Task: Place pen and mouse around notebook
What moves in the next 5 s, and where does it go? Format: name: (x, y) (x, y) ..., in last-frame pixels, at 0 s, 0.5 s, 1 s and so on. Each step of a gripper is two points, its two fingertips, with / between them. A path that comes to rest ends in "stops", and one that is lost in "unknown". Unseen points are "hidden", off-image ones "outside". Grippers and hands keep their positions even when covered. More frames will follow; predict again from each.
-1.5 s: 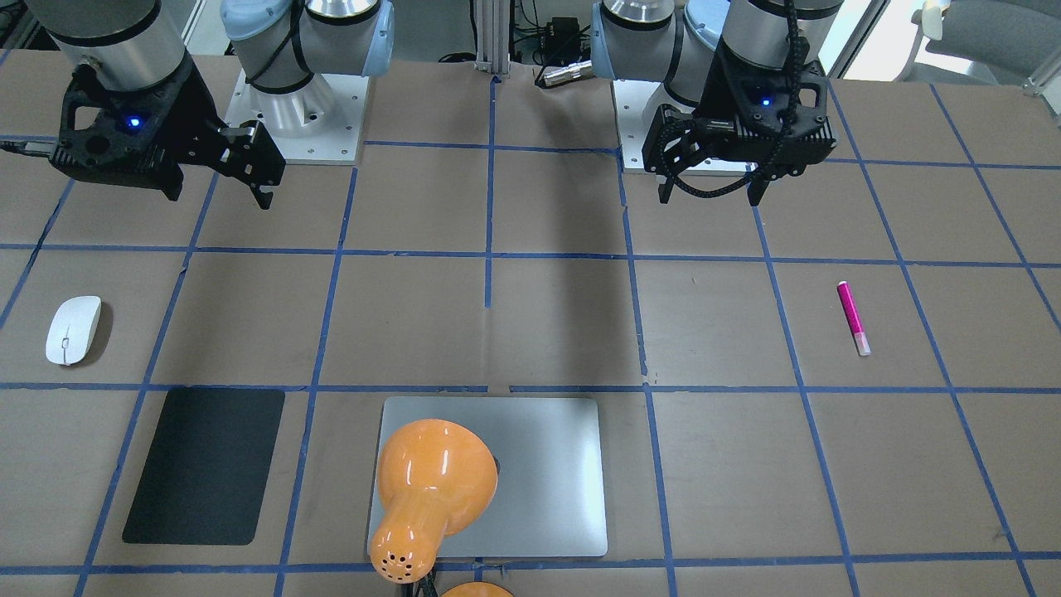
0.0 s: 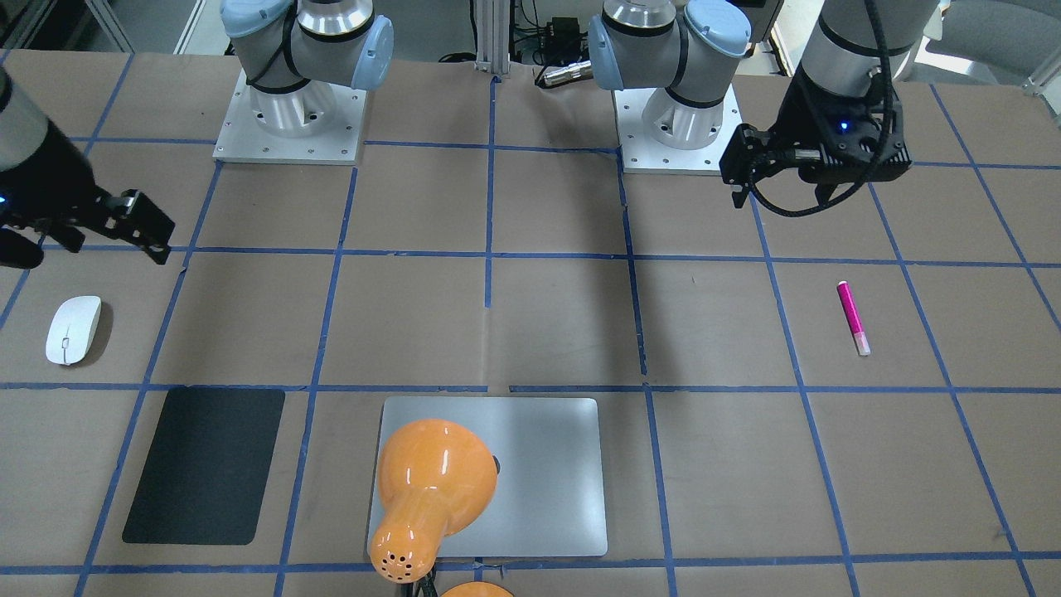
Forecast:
white computer mouse: (73, 330) (73, 330) (73, 330) (73, 330) (73, 330) (73, 330) (73, 330) (67, 331) (60, 333) (52, 335) (73, 369)
pink pen: (852, 318) (852, 318) (852, 318) (852, 318) (852, 318) (849, 317) (844, 316) (787, 312) (710, 308) (634, 305) (550, 296)
robot's left gripper: (842, 227)/(771, 230) (857, 283)/(794, 281) (859, 307)/(804, 299) (868, 326)/(814, 318) (871, 336)/(819, 329) (852, 334)/(832, 332) (846, 330)/(834, 329) (830, 320)/(821, 321) (753, 318)/(745, 322) (635, 314)/(629, 320) (556, 295)/(552, 302)
robot's right gripper: (116, 285)/(36, 278) (48, 321)/outside (28, 317)/outside (80, 323)/(17, 325) (103, 327)/(42, 330) (101, 335)/(40, 336) (104, 328)/(43, 329) (105, 326)/(50, 327) (95, 325)/(56, 326) (80, 329)/(37, 329) (100, 364)/(54, 363)

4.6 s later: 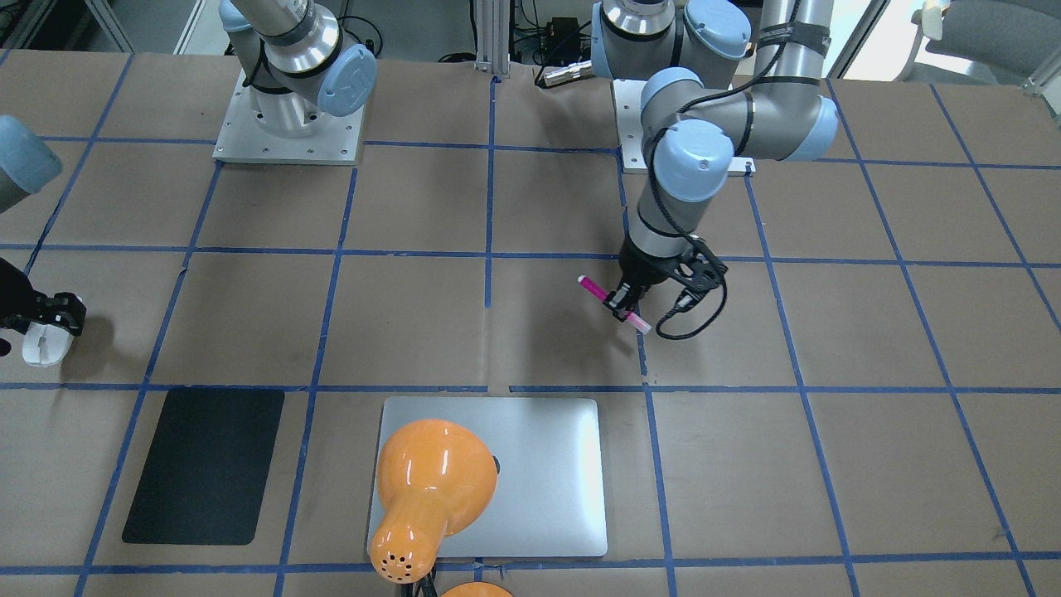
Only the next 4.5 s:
white computer mouse: (50, 335) (82, 382) (118, 408) (155, 432) (187, 452) (194, 456) (202, 460) stops
pink pen: (613, 303) (527, 293) (512, 300) (504, 308) (497, 315) stops
robot's left gripper: (605, 307)/(599, 314) (540, 294)/(536, 302) (509, 307)/(507, 316) (509, 316)/(506, 328) (533, 286)/(509, 326) (611, 242)/(552, 270) (691, 225)/(618, 223) (723, 228)/(647, 218) stops
robot's right gripper: (77, 336)/(34, 336) (114, 375)/(68, 373) (158, 401)/(114, 398) (198, 433)/(155, 429) (217, 449)/(176, 444) (230, 452)/(190, 447) (230, 456)/(167, 448) (211, 381)/(141, 373) (239, 258)/(165, 247) (261, 196)/(184, 184)

